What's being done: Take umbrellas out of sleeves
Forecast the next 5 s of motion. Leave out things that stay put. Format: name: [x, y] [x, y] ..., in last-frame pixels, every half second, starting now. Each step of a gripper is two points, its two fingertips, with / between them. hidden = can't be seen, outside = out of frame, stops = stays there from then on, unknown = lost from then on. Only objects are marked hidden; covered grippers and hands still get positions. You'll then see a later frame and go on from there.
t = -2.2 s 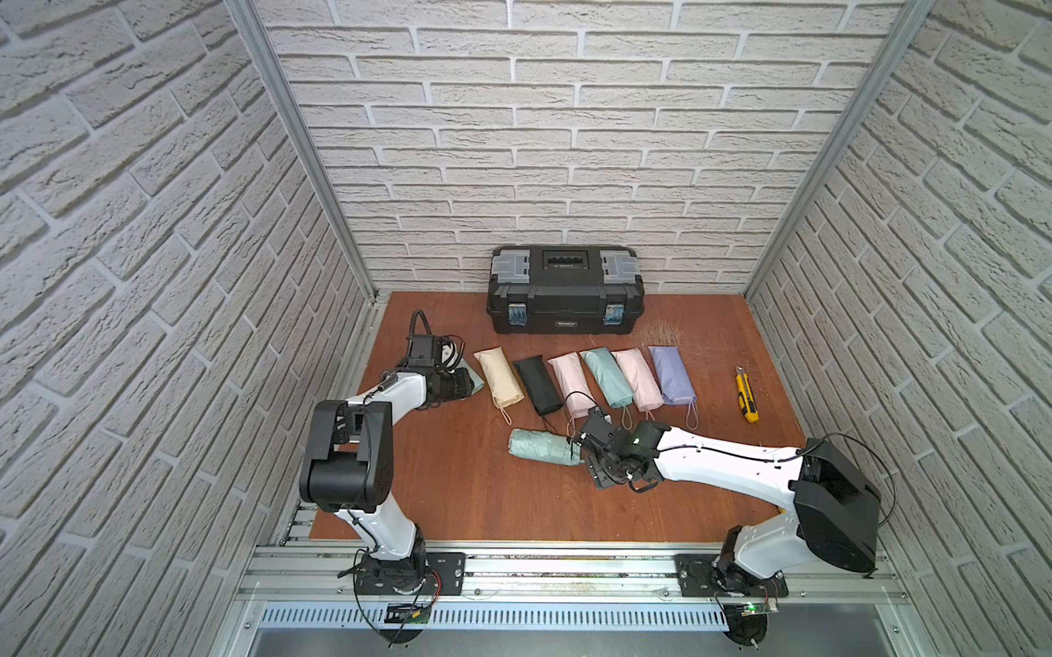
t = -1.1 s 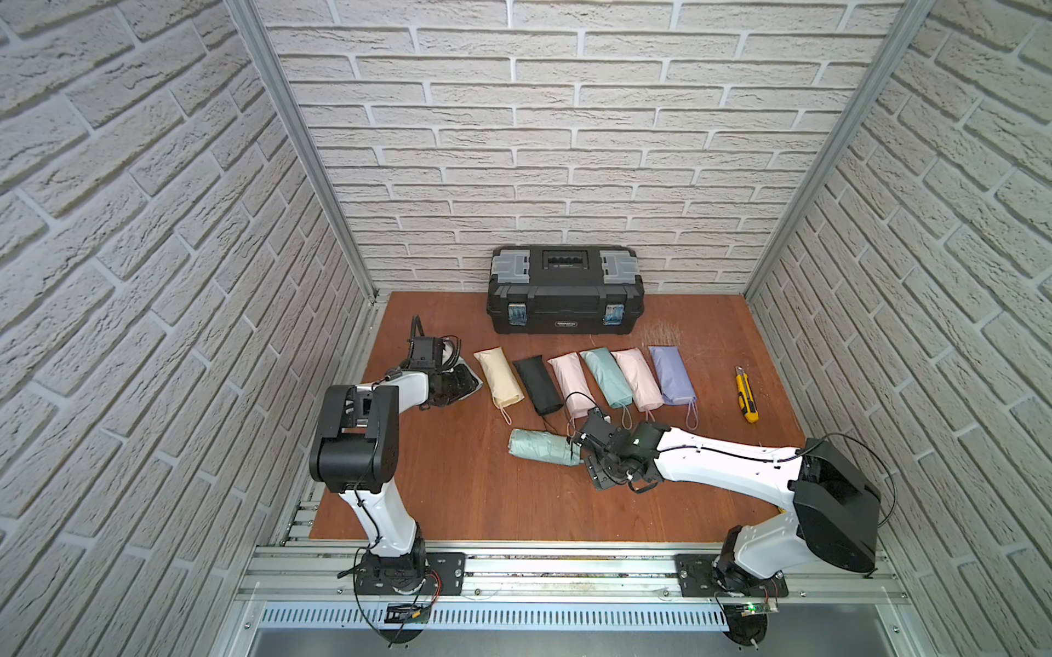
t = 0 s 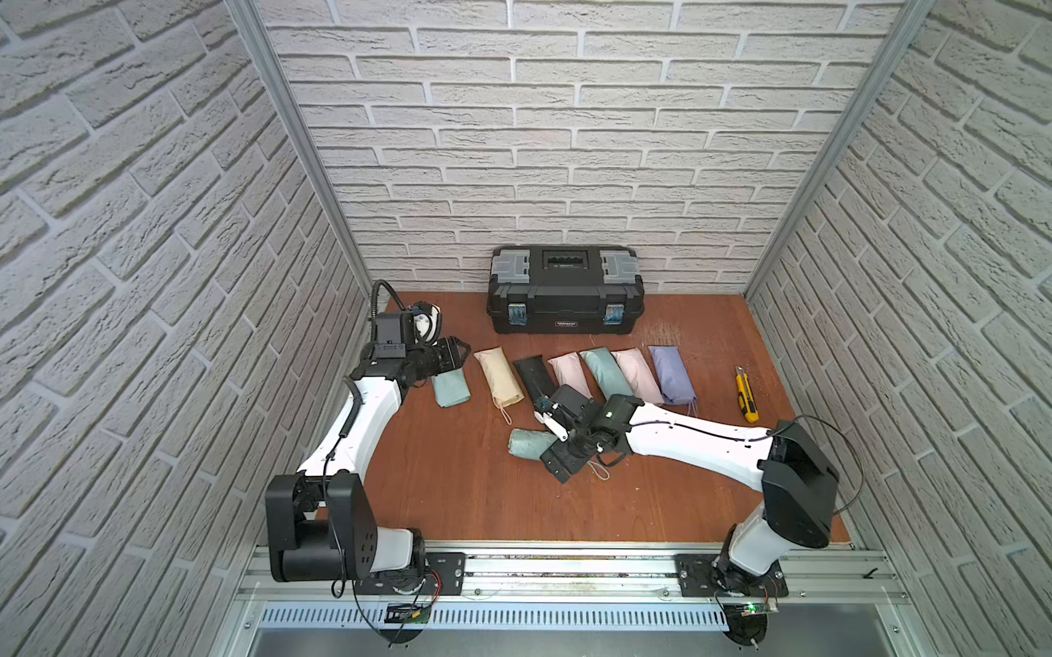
mint green folded umbrella: [549, 448] [546, 448] [544, 449] [535, 450] [531, 451] [526, 451] [516, 452] [487, 452] [466, 447] [454, 441] [450, 440]
robot's right gripper: [550, 467]/[578, 439] [536, 464]/[558, 431] [537, 458]/[552, 434] [518, 454]/[535, 437] [511, 453]/[536, 430] [528, 463]/[547, 440] [514, 465]/[533, 448] [472, 462]/[497, 457] [448, 445]/[472, 449] [438, 441]/[463, 446] [439, 436]/[467, 441]

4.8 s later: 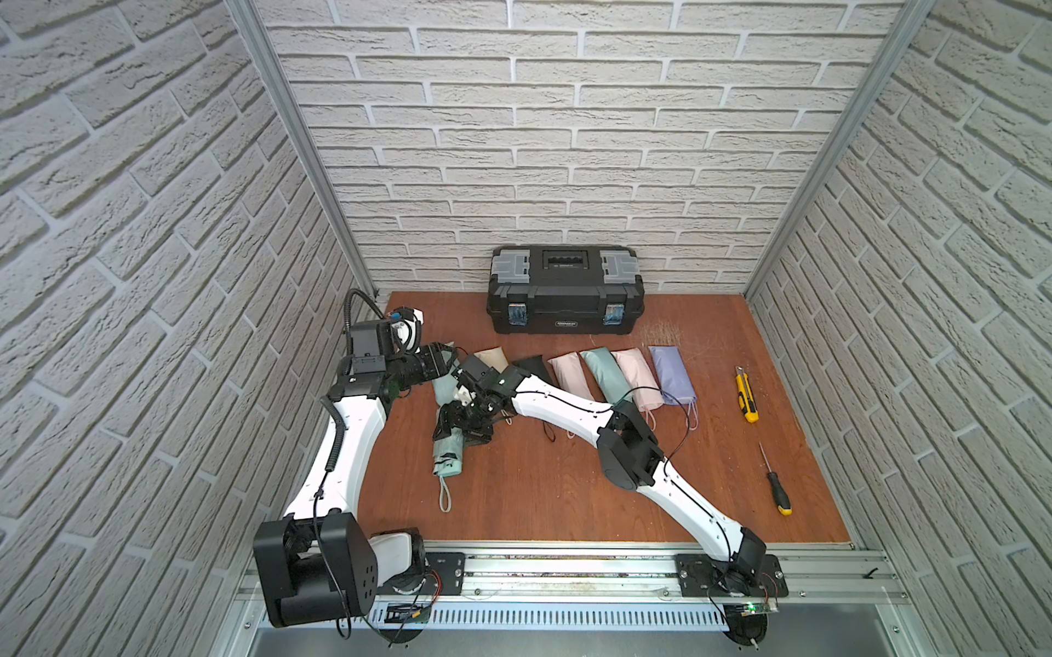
robot's right gripper: [434, 437]/[460, 443] [438, 433]/[464, 440] [429, 434]/[455, 443] [449, 430]/[477, 433] [494, 406]/[518, 401] [484, 416]/[505, 409] [479, 423]/[491, 419] [454, 434]/[479, 428] [471, 424]/[493, 418] [495, 409]/[514, 402] [502, 417]/[512, 413]

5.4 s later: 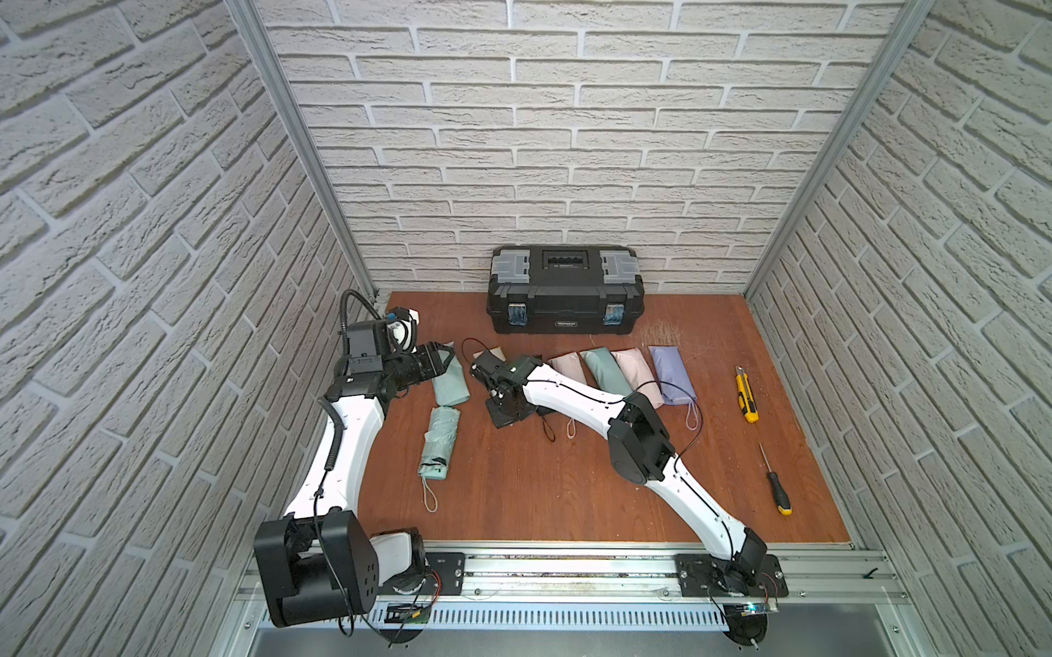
beige umbrella sleeve: [498, 378] [505, 400] [519, 421] [533, 436] [542, 443] stops
robot's left gripper: [439, 358]/[452, 353] [441, 358]/[454, 353] [472, 370]/[485, 366] [489, 393]/[503, 389] [500, 406]/[515, 403] [510, 407]/[525, 405] [522, 410]/[535, 407] [523, 422]/[536, 420] [519, 427]/[534, 424] [523, 428]/[534, 424] [530, 424]/[530, 424]
robot's right gripper: [508, 417]/[508, 417] [527, 446]/[527, 446] [557, 466]/[557, 466] [574, 477]/[574, 477] [587, 482]/[588, 482] stops

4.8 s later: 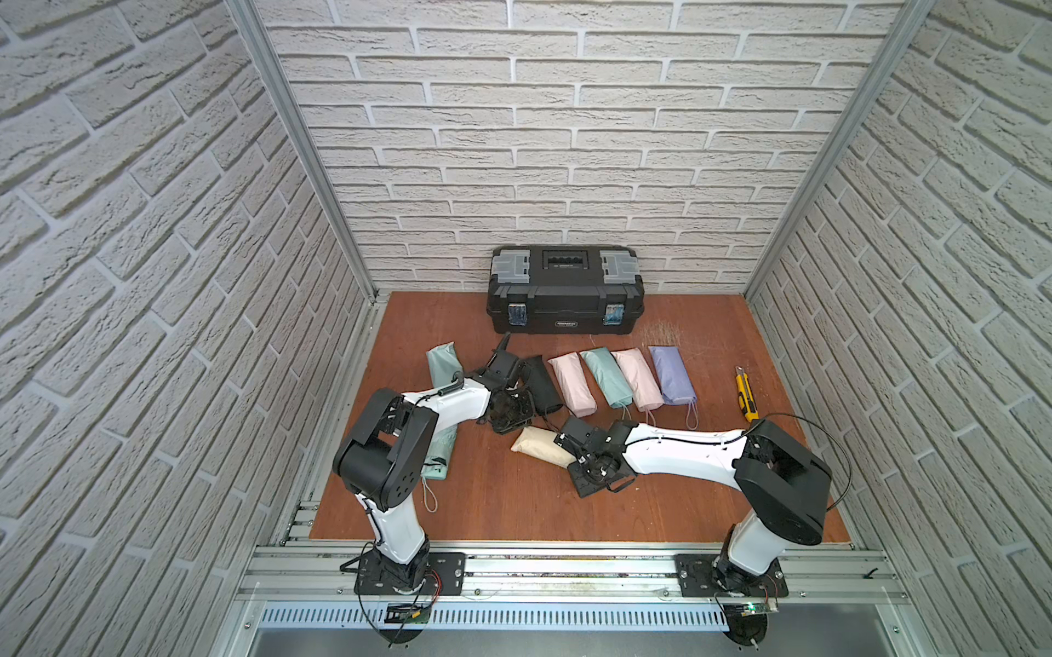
robot's left gripper: [530, 424]/[530, 424] [529, 419]/[529, 419] [523, 416]/[523, 416] [522, 415]/[522, 415] [518, 417]/[525, 414] [507, 430]/[518, 426] [517, 435]/[526, 431] [521, 434]/[521, 434] [512, 433]/[512, 433] stops
robot's right gripper: [585, 482]/[585, 482] [589, 482]/[589, 482] [595, 475]/[596, 475] [600, 476]/[600, 476] stops

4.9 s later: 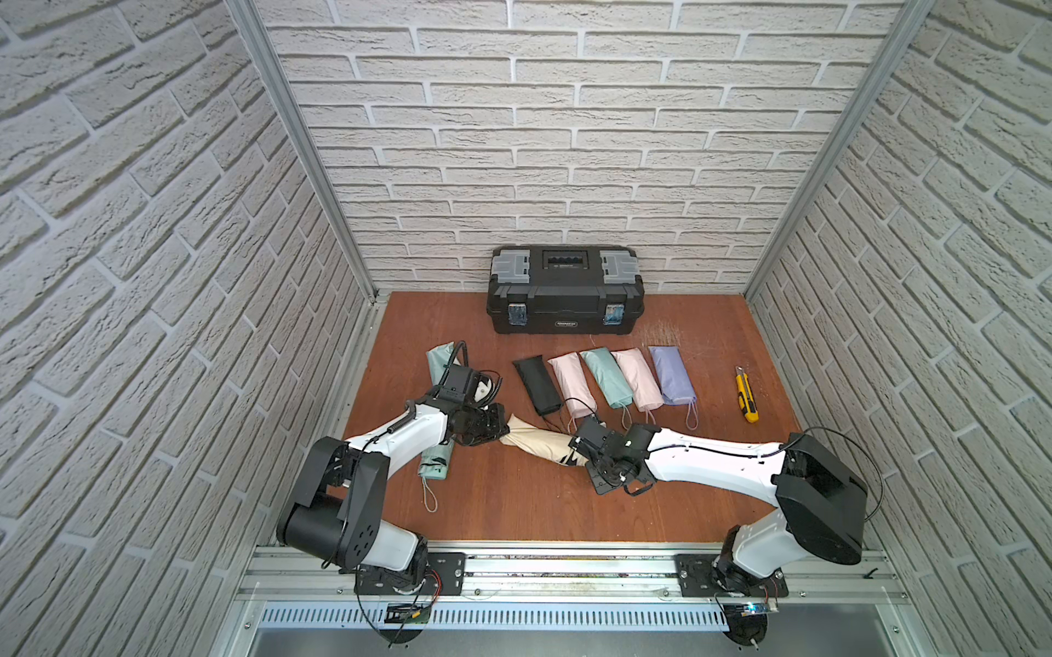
beige umbrella sleeve: [536, 440] [534, 439] [533, 439] [531, 439] [528, 437] [525, 434] [521, 432] [513, 421] [505, 409] [500, 396] [498, 386]
beige folded umbrella: [562, 450] [564, 450] [566, 451] [568, 452] [571, 453] [573, 454] [575, 455] [579, 456] stops
robot's left gripper: [507, 431]/[507, 431] [505, 430]/[505, 430] [503, 430]/[503, 430] [501, 430]/[501, 430] [499, 426]/[499, 426] [496, 422]/[496, 422] [494, 419]/[494, 419] [489, 413]/[489, 413] [484, 385]/[484, 385] [483, 372]/[483, 372] [483, 359]/[483, 359]
robot's right gripper: [606, 474]/[606, 474] [607, 473]/[607, 473] [612, 474]/[613, 474] [617, 474]/[618, 473] [625, 473]/[625, 473] [630, 472]/[630, 472] [632, 471]/[632, 470] [612, 474]/[646, 463] stops

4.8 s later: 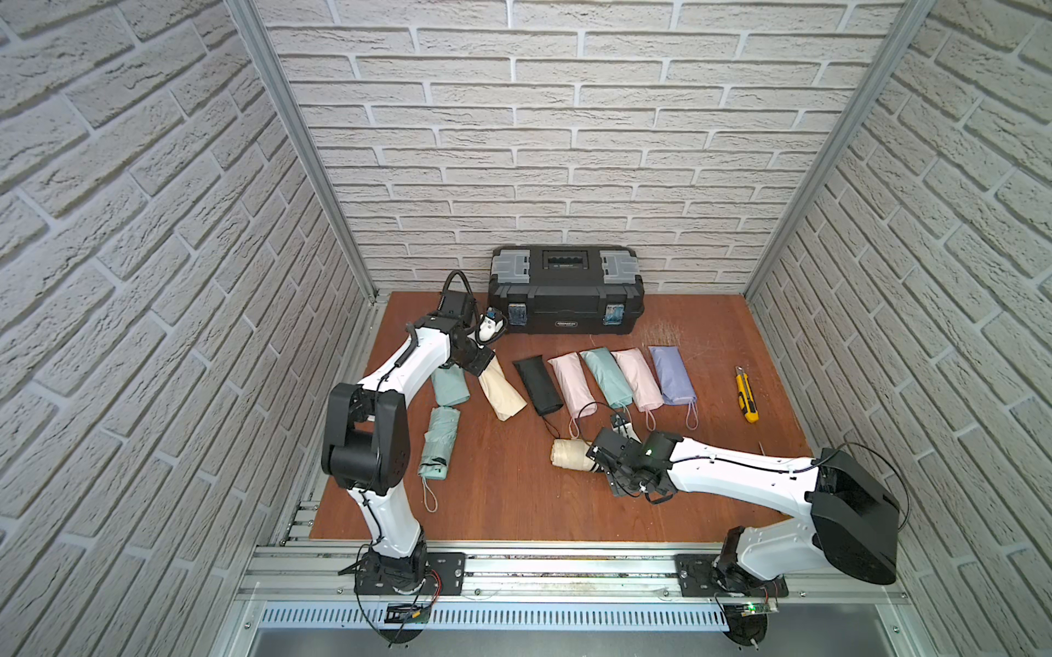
robot's left gripper: [483, 363]/[483, 363] [478, 349]/[488, 355] [490, 358]/[501, 361] [498, 373]/[508, 374] [511, 377]/[521, 378] [512, 401]/[522, 402] [500, 406]/[511, 406] [489, 402]/[499, 401] [499, 384]/[508, 384] [503, 395]/[512, 397] [503, 378]/[513, 381]

